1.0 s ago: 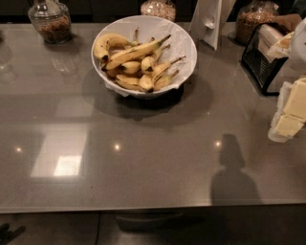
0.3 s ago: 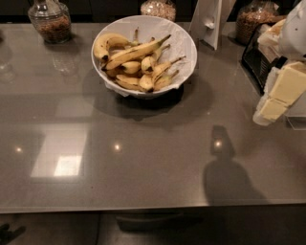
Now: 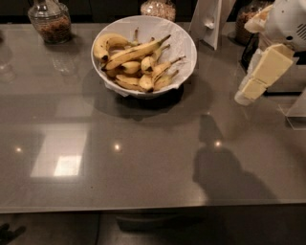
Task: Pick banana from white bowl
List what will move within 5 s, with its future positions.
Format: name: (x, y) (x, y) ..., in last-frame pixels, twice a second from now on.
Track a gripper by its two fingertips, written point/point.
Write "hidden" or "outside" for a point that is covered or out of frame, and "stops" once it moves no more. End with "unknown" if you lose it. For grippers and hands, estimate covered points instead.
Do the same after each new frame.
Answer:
robot gripper: (240, 100)/(246, 27) (227, 82)/(236, 17) (225, 81)/(234, 16) (203, 70)/(210, 11) (180, 59)/(181, 9) (164, 53)/(164, 12) (156, 49)/(157, 17) (153, 47)/(155, 22) (151, 47)/(153, 23) (150, 52)/(153, 30) (148, 54)/(152, 34)

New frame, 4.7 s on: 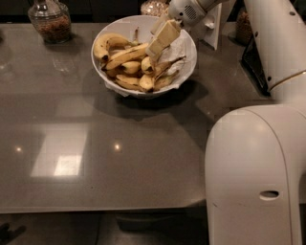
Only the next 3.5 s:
long yellow banana: (135, 53) (135, 53) (135, 53) (135, 53) (135, 53) (135, 54) (138, 52) (141, 49)
robot gripper: (149, 53)/(153, 32) (147, 55)/(151, 35) (146, 56)/(150, 38) (145, 58)/(149, 40) (145, 59)/(150, 42) (146, 58)/(149, 44) (150, 53)/(153, 41) (153, 49)/(156, 38)

